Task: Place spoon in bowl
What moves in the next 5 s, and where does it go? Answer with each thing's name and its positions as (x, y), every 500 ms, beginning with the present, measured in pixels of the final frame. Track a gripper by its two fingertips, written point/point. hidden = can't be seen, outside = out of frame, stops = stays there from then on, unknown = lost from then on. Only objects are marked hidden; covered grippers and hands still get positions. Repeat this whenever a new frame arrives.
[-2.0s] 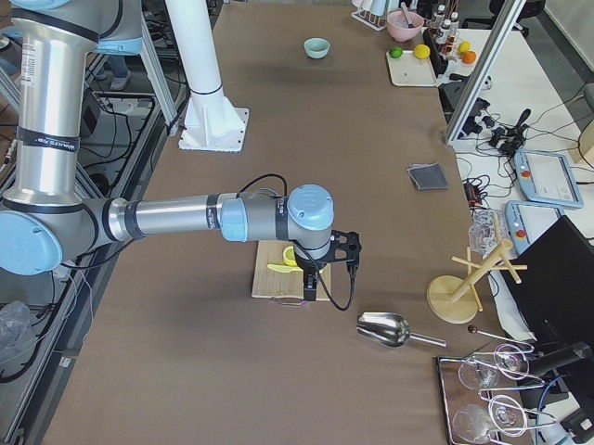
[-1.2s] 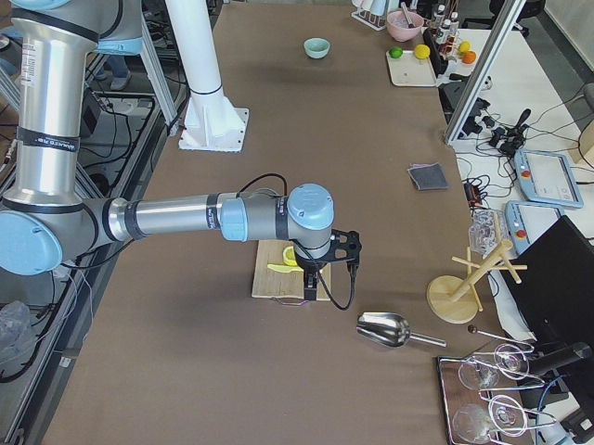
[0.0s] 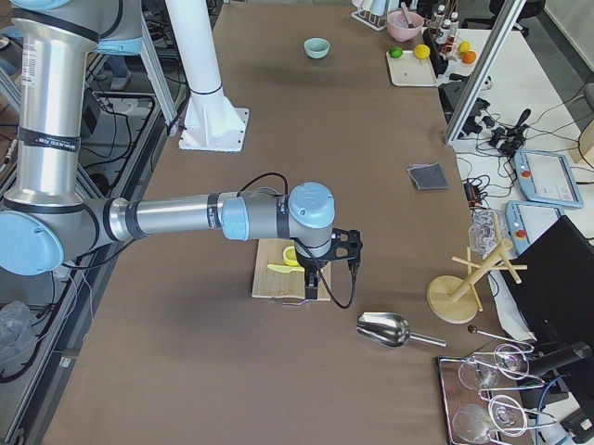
robot's left gripper: outside outside outside outside/(329, 5) (327, 19)/(325, 26) (325, 29)/(323, 36) (322, 36)/(320, 43) (320, 41)/(318, 44) (319, 42)/(317, 45) (319, 44)/(319, 44) (325, 44)/(325, 44)
robot's right gripper: (314, 261)/(313, 293) (314, 255)/(312, 287) (314, 250)/(313, 282) (315, 245)/(314, 277) (314, 239)/(314, 269) (312, 229)/(315, 259) (311, 227)/(314, 256) (309, 222)/(311, 251) (309, 222)/(311, 251) (309, 222)/(311, 251) (314, 213)/(314, 241)

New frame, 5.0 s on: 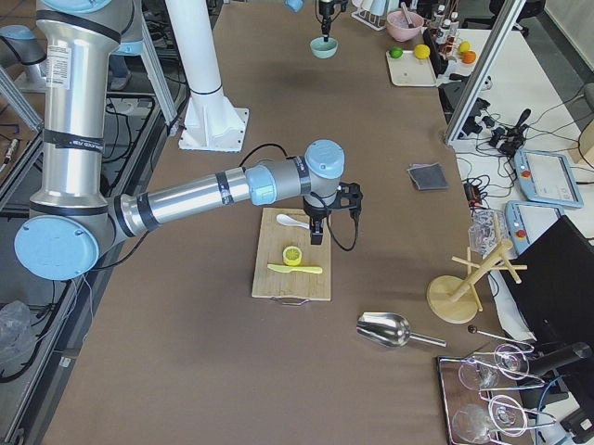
mint green bowl: (324, 47) (326, 66) (326, 84) (314, 104) (307, 118) (305, 123) (305, 124) (305, 125) hidden hidden hidden
robot's left gripper: (325, 43)/(324, 44) (330, 58)/(330, 58) (325, 79)/(325, 80) (312, 100)/(312, 101) (305, 112)/(305, 112) (304, 114)/(304, 115) (304, 114)/(304, 115) (304, 107)/(304, 117) (302, 91)/(301, 101) (311, 72)/(307, 83) (319, 58)/(314, 69)
robot's right gripper: (314, 214)/(314, 242) (314, 204)/(313, 228) (308, 206)/(306, 228) (307, 211)/(302, 231) (308, 216)/(303, 235) (309, 216)/(305, 232) (307, 222)/(306, 226) (306, 222)/(306, 223) (316, 190)/(316, 192) (319, 144)/(318, 146) (320, 125)/(319, 126)

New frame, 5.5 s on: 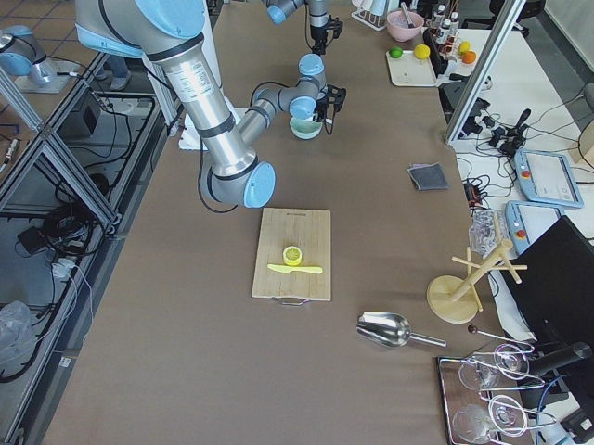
robot's left gripper: (322, 57)/(316, 67) (323, 57)/(318, 68) (326, 49)/(321, 59) (330, 26)/(324, 35) (324, 10)/(319, 18) (323, 0)/(319, 8) outside/(317, 0) outside outside outside outside
robot's right gripper: (324, 120)/(323, 121) (328, 119)/(324, 130) (330, 132)/(325, 153) (331, 178)/(331, 202) (324, 225)/(328, 253) (314, 256)/(322, 286) (308, 264)/(315, 295) (296, 271)/(302, 303) (293, 277)/(296, 310) stops

